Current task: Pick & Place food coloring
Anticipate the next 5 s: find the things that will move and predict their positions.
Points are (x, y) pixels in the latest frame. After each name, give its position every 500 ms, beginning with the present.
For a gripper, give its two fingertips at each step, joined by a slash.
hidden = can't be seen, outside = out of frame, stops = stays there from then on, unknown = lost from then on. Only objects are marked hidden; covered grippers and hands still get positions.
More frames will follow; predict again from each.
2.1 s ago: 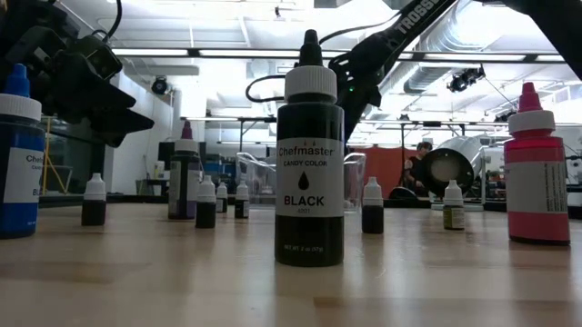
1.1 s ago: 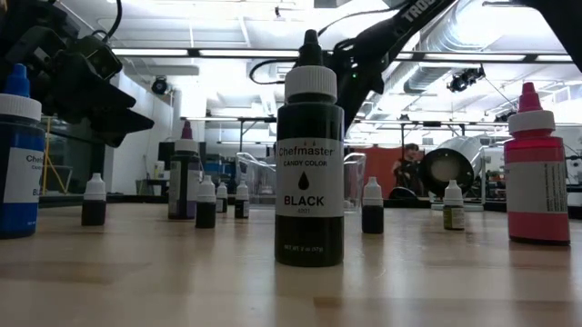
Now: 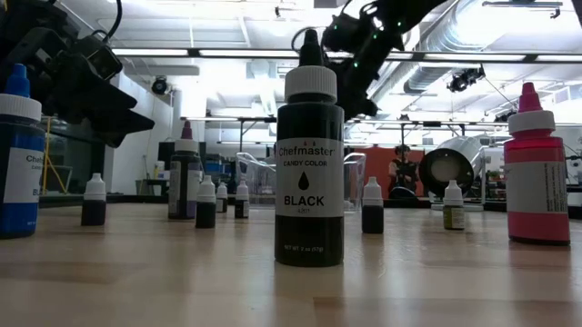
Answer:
right gripper: (316, 148)/(320, 149) (323, 177)/(326, 178) (323, 183)/(329, 184) (320, 180)/(331, 182) (305, 155)/(318, 157) (279, 106)/(293, 108) (268, 130)/(281, 134) (241, 167)/(253, 171) (217, 183)/(230, 186) (215, 184)/(228, 187) (212, 186)/(226, 188)

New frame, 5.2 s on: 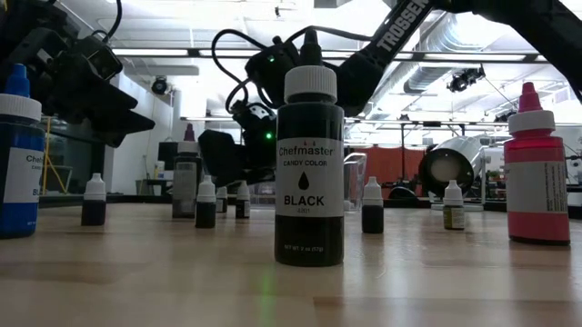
right gripper: (211, 186)/(225, 188) (212, 191)/(225, 192) (213, 191)/(223, 193) (214, 192)/(222, 193) (214, 193)/(221, 194) (217, 176)/(224, 178) (223, 146)/(232, 150) (228, 130)/(237, 136) (222, 161)/(229, 168) (212, 176)/(218, 184) (210, 182)/(217, 190)

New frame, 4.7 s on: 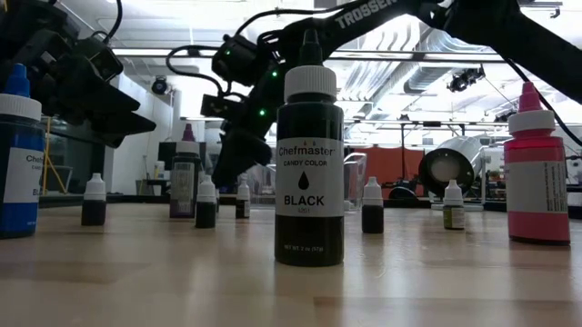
small dropper bottle with white cap: (214, 198) (214, 198) (214, 198) (214, 198) (213, 198) (211, 195) (209, 176) (205, 138) (236, 107) hidden hidden
right gripper: (211, 181)/(217, 188) (210, 183)/(216, 191) (211, 188)/(216, 195) (212, 189)/(216, 195) (212, 190)/(216, 195) (211, 188)/(214, 192) (208, 170)/(212, 173) (204, 130)/(208, 133) (234, 99)/(238, 102) (281, 117)/(286, 118) (305, 139)/(310, 140)

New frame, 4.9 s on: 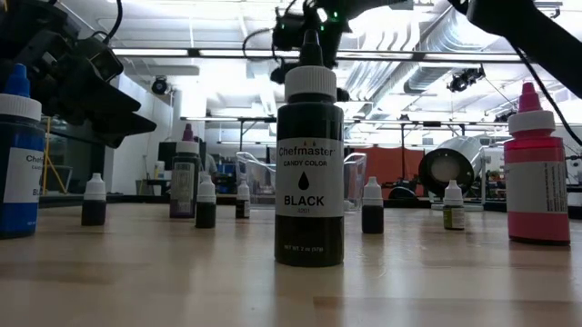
right gripper: (303, 132)/(307, 133) (314, 166)/(318, 167) (316, 180)/(321, 181) (313, 182)/(320, 183) (309, 184)/(320, 185) (306, 181)/(319, 183) (299, 147)/(312, 149) (292, 116)/(305, 120) (288, 102)/(301, 105) (279, 120)/(290, 124) (249, 149)/(256, 153)

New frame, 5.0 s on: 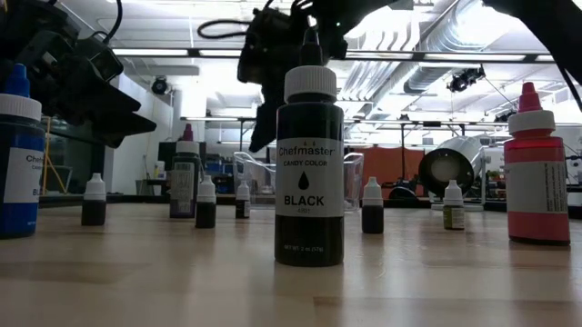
small dark labelled dropper bottle: (243, 201) (243, 201) (243, 201) (243, 201) (243, 201) (243, 201) (243, 201) (239, 198) (233, 189) hidden hidden
right gripper: (249, 149)/(256, 153) (245, 181)/(251, 186) (241, 183)/(249, 189) (237, 184)/(248, 187) (236, 185)/(249, 188) (234, 193)/(245, 195) (236, 193)/(245, 198) (237, 191)/(242, 196) (238, 180)/(243, 184) (271, 165)/(276, 167) (298, 159)/(303, 160)

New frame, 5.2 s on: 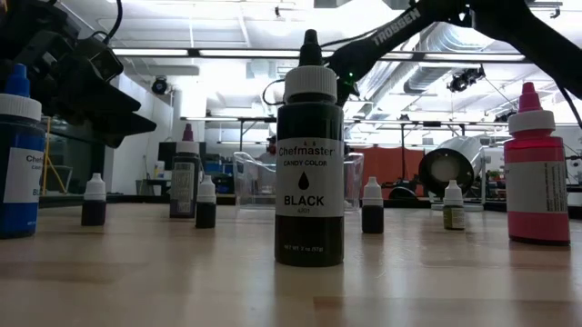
right gripper: (299, 171)/(304, 173) (299, 180)/(305, 182) (297, 179)/(305, 181) (296, 173)/(307, 175) (306, 159)/(317, 162) (333, 134)/(340, 139) (371, 130)/(376, 135) (414, 150)/(424, 156) (442, 163)/(462, 172) (447, 190)/(467, 193) (447, 198)/(465, 197)

